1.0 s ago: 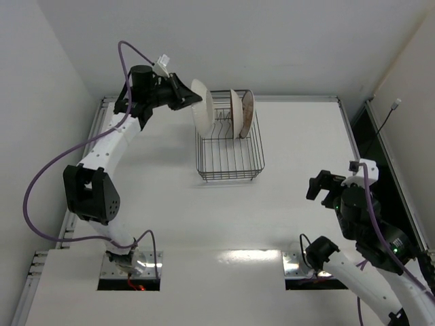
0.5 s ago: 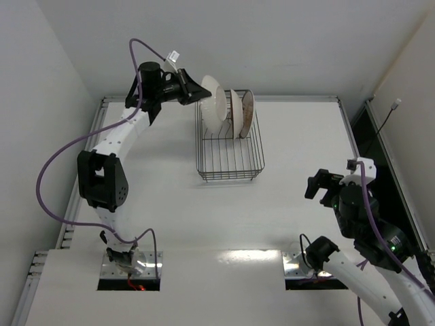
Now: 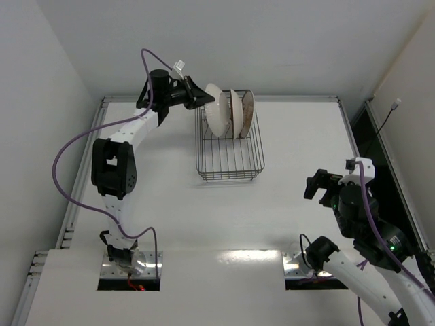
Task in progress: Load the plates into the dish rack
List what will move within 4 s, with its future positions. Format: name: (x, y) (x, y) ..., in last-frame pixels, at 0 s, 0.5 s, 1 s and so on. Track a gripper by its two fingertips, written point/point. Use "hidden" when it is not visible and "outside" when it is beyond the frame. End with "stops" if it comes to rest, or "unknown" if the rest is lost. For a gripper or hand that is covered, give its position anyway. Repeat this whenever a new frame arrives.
white plate: (217, 110) (217, 102) (219, 109) (221, 115) stops
robot's left gripper: (213, 99)/(214, 98) (214, 92)/(215, 91) (219, 99)/(219, 99) (224, 106)/(226, 106) (226, 105)/(236, 101) (226, 105)/(245, 98) (225, 107)/(244, 101) (219, 105)/(240, 102) (212, 102)/(235, 100)

